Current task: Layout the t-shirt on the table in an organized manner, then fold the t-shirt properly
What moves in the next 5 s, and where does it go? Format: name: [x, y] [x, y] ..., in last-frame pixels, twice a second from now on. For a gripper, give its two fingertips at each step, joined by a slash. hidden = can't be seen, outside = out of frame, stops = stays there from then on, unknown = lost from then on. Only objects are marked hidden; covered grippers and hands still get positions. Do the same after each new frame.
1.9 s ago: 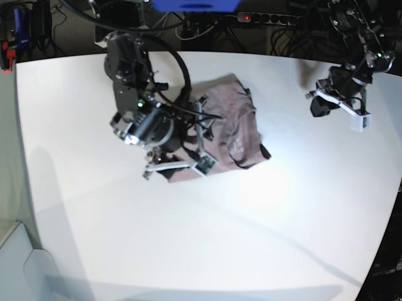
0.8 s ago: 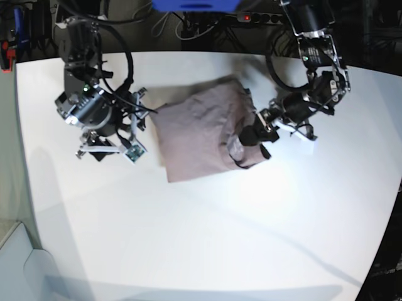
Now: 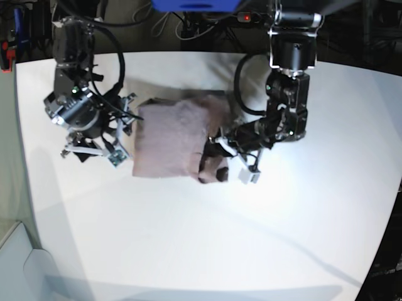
mauve t-shirt: [181, 138] [187, 141] [169, 134] [167, 135] [169, 135] [172, 136] [175, 137] [174, 136] [174, 135] [176, 134] [174, 130]
robot's left gripper: [213, 147]/[209, 147] [206, 166]/[203, 162] [166, 163]/[166, 158] [165, 169]/[166, 156] [157, 183]/[159, 160] [181, 239]/[174, 215] [313, 187]/[312, 187] [348, 140]/[348, 140] [352, 136]/[352, 136] stops
robot's right gripper: [129, 134]/[107, 150] [83, 122]/[59, 132] [80, 103]/[56, 112] [75, 101]/[51, 109] [77, 98]/[53, 106] [87, 99]/[63, 106] [143, 128]/[143, 129] [184, 111]/[183, 112] [191, 102]/[190, 103] [152, 123]/[152, 124] [148, 116]/[148, 116]

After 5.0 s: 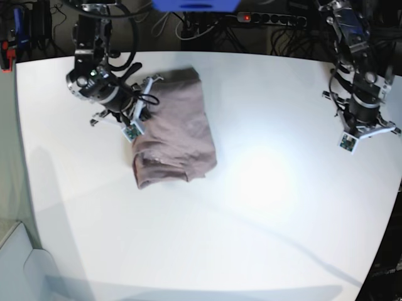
robot's left gripper: [353, 136]/[353, 135] [335, 121]/[335, 121] [322, 73]/[322, 73] [365, 50]/[365, 50] [368, 59]/[368, 59] [337, 42]/[337, 42] [306, 8]/[306, 8] outside [278, 7]/[278, 7] [252, 11]/[252, 11] [260, 15]/[260, 15]
robot's right gripper: [148, 116]/[148, 116] [102, 124]/[102, 124] [76, 103]/[76, 103] [115, 97]/[115, 97] [141, 90]/[140, 91] [91, 84]/[91, 84] [65, 43]/[65, 43] [73, 22]/[73, 22] [107, 6]/[106, 6] [140, 1]/[139, 1] [112, 5]/[112, 5]

